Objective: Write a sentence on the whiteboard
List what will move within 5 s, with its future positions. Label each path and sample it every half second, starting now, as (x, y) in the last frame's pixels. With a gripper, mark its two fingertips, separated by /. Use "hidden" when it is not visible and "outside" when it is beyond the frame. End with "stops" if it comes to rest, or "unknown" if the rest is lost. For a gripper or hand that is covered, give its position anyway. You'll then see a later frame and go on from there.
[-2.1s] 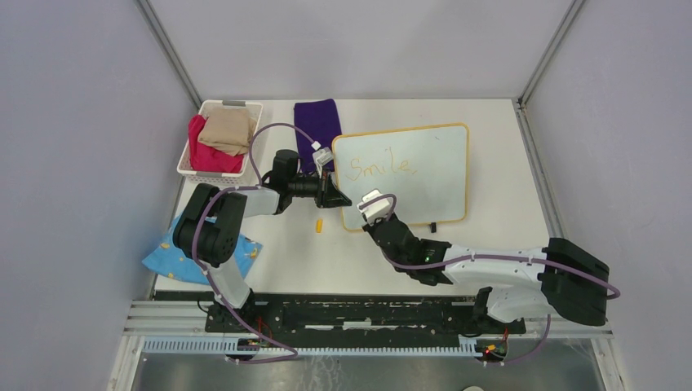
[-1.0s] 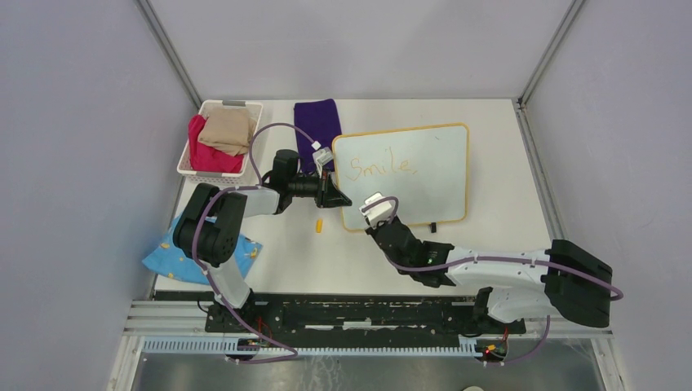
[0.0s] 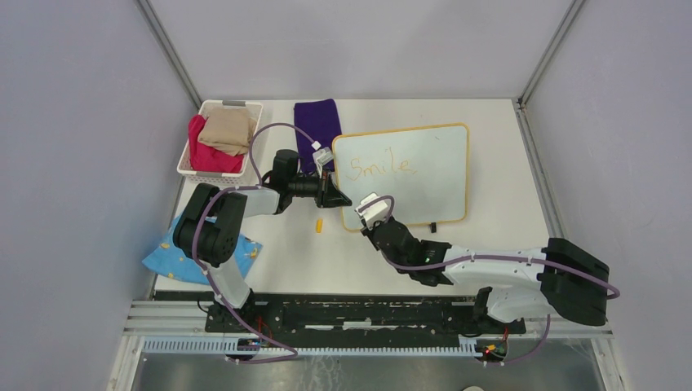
white marker pen: (365, 216) (378, 208) (383, 206) (380, 213) (379, 215) (377, 216) (374, 213) (376, 209) (384, 205) (385, 206) (390, 211)
robot's right gripper: (371, 219)/(373, 218) (376, 209)/(379, 207) (380, 205)/(382, 203) (380, 218)/(383, 217) (380, 219)/(382, 218) (378, 220)/(380, 218) (373, 218)/(375, 216) (373, 210)/(375, 209) (381, 207)/(383, 205) (383, 209)/(385, 208) (386, 217)/(388, 216)

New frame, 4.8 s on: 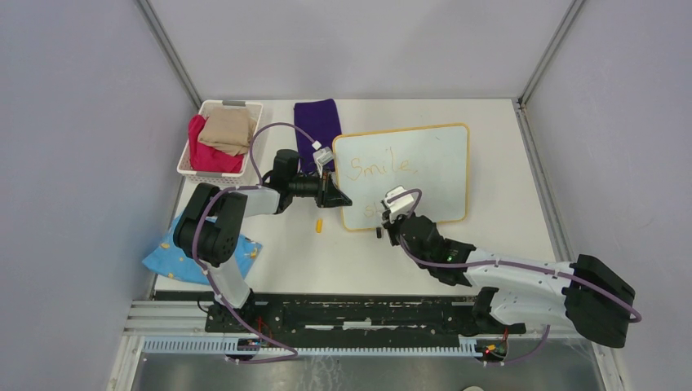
robot's right gripper: (385, 215)/(387, 214) (389, 217)/(391, 216) (385, 215)/(387, 214) (383, 213)/(386, 212) (390, 209)/(392, 208) (393, 210)/(396, 209) (398, 210)/(400, 209) (393, 210)/(395, 209) (395, 217)/(398, 216) (398, 212)/(400, 211) (398, 208)/(400, 207)

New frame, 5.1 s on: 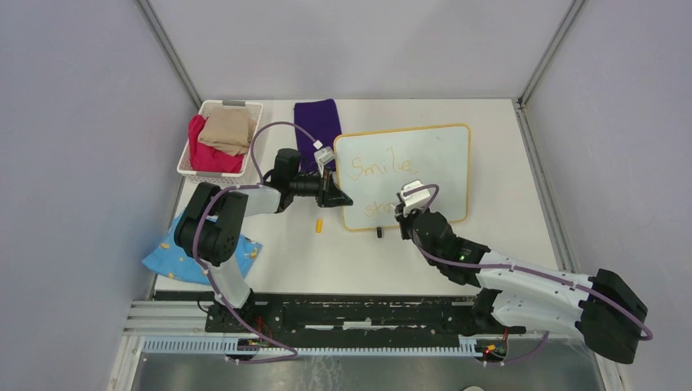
white marker pen: (402, 208) (406, 213) (407, 210) (409, 210) (414, 211) (416, 206) (416, 209) (415, 216) (407, 218) (407, 214) (425, 212)
robot's right gripper: (398, 208)/(401, 207) (400, 215)/(402, 214) (402, 210)/(405, 209) (403, 208)/(405, 207) (407, 214)/(410, 212) (409, 203)/(412, 202) (410, 208)/(412, 207) (408, 216)/(410, 215) (398, 223)/(400, 222) (395, 218)/(398, 216) (422, 206)/(425, 205)

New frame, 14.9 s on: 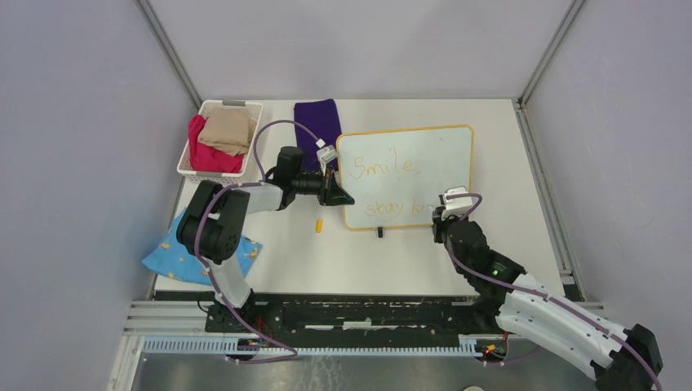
white marker pen: (442, 215) (444, 219) (444, 216) (447, 211) (450, 211) (452, 210) (457, 200) (457, 194) (458, 197) (459, 202) (462, 211)
robot's right gripper: (435, 212)/(438, 211) (434, 217)/(436, 217) (434, 213)/(436, 212) (440, 207)/(443, 206) (442, 211)/(445, 211) (442, 216)/(445, 216) (447, 193)/(450, 193) (452, 188)/(455, 188) (451, 192)/(453, 192) (450, 198)/(453, 198) (449, 209)/(452, 209)

